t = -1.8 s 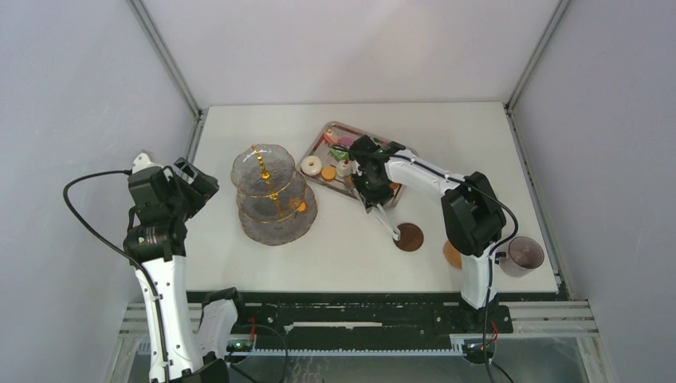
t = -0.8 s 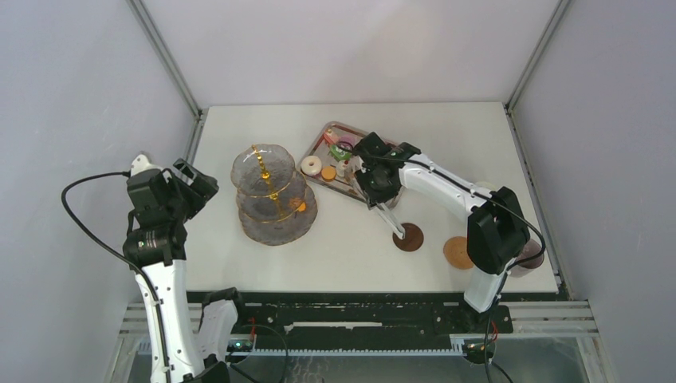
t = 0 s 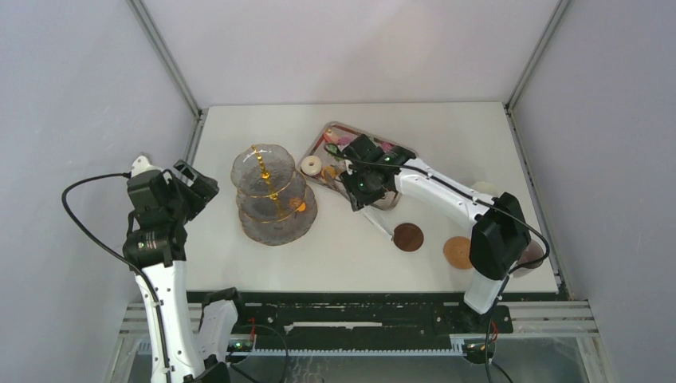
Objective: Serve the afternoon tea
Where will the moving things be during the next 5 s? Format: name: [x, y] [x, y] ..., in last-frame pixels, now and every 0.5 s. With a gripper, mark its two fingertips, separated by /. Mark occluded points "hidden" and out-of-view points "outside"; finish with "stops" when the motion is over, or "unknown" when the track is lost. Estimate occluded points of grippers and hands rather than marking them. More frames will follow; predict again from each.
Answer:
metal serving tongs: [361, 206] [338, 217] [328, 217] [319, 213] [326, 215] [339, 210] [353, 202] [359, 198] [355, 197] [349, 193] [345, 189]
small brown cookie: [334, 177] [309, 194] [294, 199] [287, 196] stops
robot's right gripper: [356, 208]/[365, 203] [333, 218]/[341, 213] [322, 216]/[330, 211] [310, 214]/[320, 208] [319, 216]/[326, 212] [357, 193]/[364, 190] [365, 200]/[370, 198] [357, 200]/[363, 198] [353, 203]/[363, 198] [348, 197]/[359, 192] [343, 193]/[355, 188]

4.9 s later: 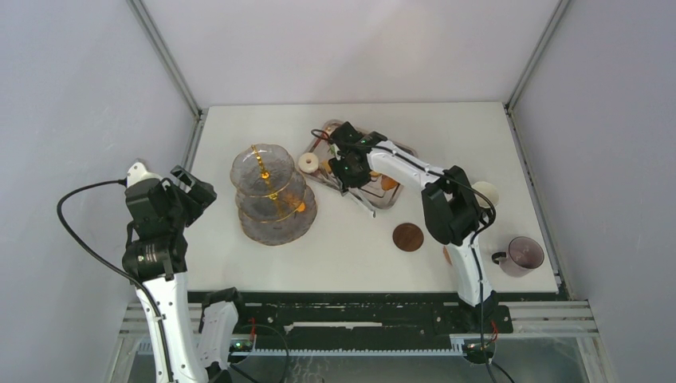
metal serving tongs: [345, 188] [346, 190] [357, 191] [382, 198] [365, 213] [335, 230] [305, 246] [289, 243] [291, 244] [327, 227] [368, 206]
round orange biscuit: [326, 166] [326, 165] [337, 168] [361, 168] [340, 183] [305, 203] [270, 223] [258, 221] stops
robot's right gripper: [343, 194]/[355, 189] [345, 194]/[355, 189] [354, 194]/[365, 190] [379, 203]/[390, 198] [351, 228]/[361, 221] [323, 245]/[332, 237] [300, 254]/[309, 246] [284, 246]/[293, 239] [283, 247]/[294, 239] [306, 245]/[315, 238] [367, 217]/[374, 214]

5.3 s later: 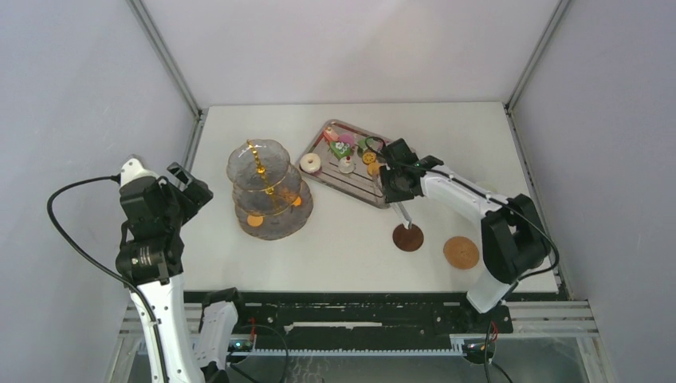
metal serving tongs: [392, 195] [389, 188] [385, 183] [384, 186] [382, 191] [349, 217] [328, 233] [313, 236] [328, 227] [343, 218] [357, 207]
round orange biscuit: [375, 168] [374, 166] [374, 164] [374, 166] [366, 168] [324, 196] [298, 218] [280, 226] stops
robot's right gripper: [387, 200]/[396, 199] [384, 188]/[396, 187] [380, 186]/[393, 184] [380, 189]/[392, 187] [378, 191]/[390, 188] [343, 220]/[354, 214] [319, 235]/[329, 228] [303, 244]/[313, 235] [302, 243]/[313, 233] [321, 237]/[323, 235] [362, 203]/[363, 203]

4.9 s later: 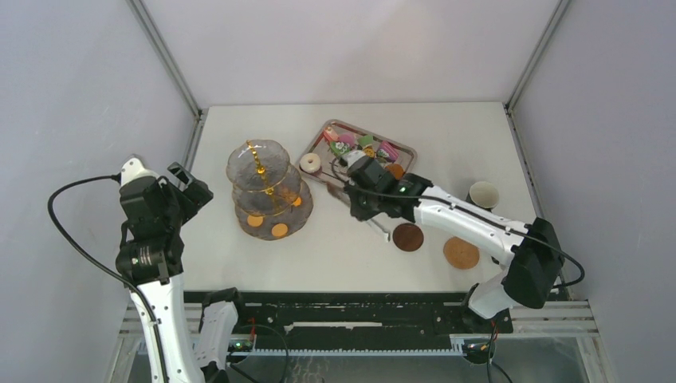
metal serving tongs: [356, 210] [368, 190] [376, 177] [375, 176] [374, 176] [378, 180] [361, 202] [344, 217] [330, 225] [329, 225] [340, 218]
patterned golden cookie: [368, 153] [368, 153] [368, 153] hidden hidden [367, 148] [338, 172] [315, 193] [299, 208] [293, 215] [293, 217]
robot's right gripper: [357, 210]/[357, 210] [377, 182]/[386, 181] [372, 178]/[383, 177] [373, 179]/[387, 177] [371, 175]/[383, 174] [377, 181]/[388, 179] [353, 199]/[363, 195] [338, 218]/[347, 211] [324, 228]/[333, 221] [316, 233]/[327, 223] [335, 222]/[336, 221]

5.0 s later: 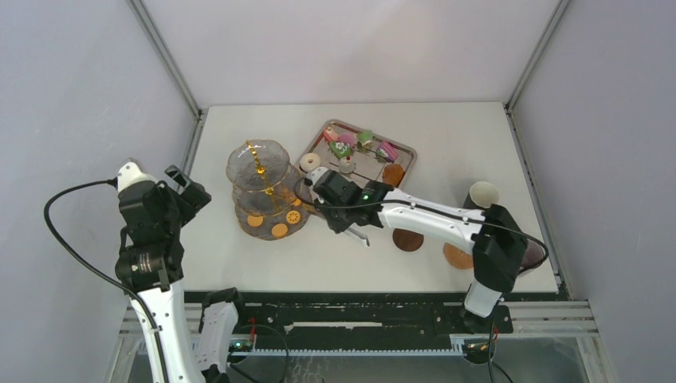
metal serving tongs: [334, 222] [394, 181] [402, 177] [402, 182] [403, 182] [403, 183] [397, 187] [369, 179] [321, 170] [312, 181] [321, 170]
orange-brown croissant pastry: [392, 177] [392, 177] [392, 177] [392, 177] [392, 177] [390, 175] [379, 165] [336, 143] [279, 135] [267, 156] [267, 156]
robot's left gripper: [173, 209]/[200, 186] [177, 206]/[203, 184] [184, 198]/[212, 177] [179, 201]/[207, 179] [179, 201]/[207, 179] [179, 200]/[207, 178] [179, 200]/[207, 179] [171, 204]/[201, 182] [168, 209]/[198, 186] stops
robot's right gripper: [332, 224]/[334, 222] [391, 178]/[394, 178] [401, 178]/[409, 177] [399, 187]/[411, 185] [401, 186]/[414, 184] [398, 190]/[413, 187] [402, 185]/[402, 185] [368, 175]/[368, 175] [318, 172]/[318, 172] [301, 186]/[311, 178] [311, 172]/[322, 164]

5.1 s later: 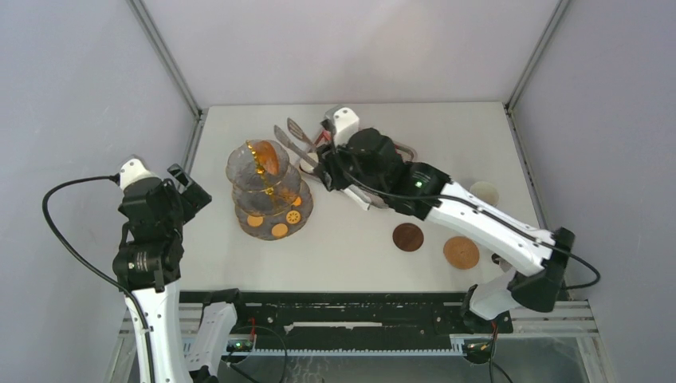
metal serving tongs: [322, 168] [393, 169] [402, 169] [399, 166] [393, 165] [368, 175] [318, 197] [296, 197] stops
pink cake slice: hidden [387, 151] [387, 151] [386, 150] [381, 146] [343, 151] [264, 169] [242, 172] stops
robot's left gripper: [168, 210]/[198, 187] [172, 205]/[202, 183] [180, 201]/[209, 180] [184, 200]/[212, 179] [183, 201]/[211, 180] [170, 209]/[200, 185] [164, 215]/[192, 190] stops
robot's right gripper: [317, 168]/[329, 161] [387, 165]/[402, 162] [401, 175]/[414, 172] [398, 167]/[411, 162] [397, 166]/[401, 164] [367, 166]/[372, 163] [318, 199]/[322, 193] [287, 194]/[291, 187] [282, 202]/[291, 187] stops

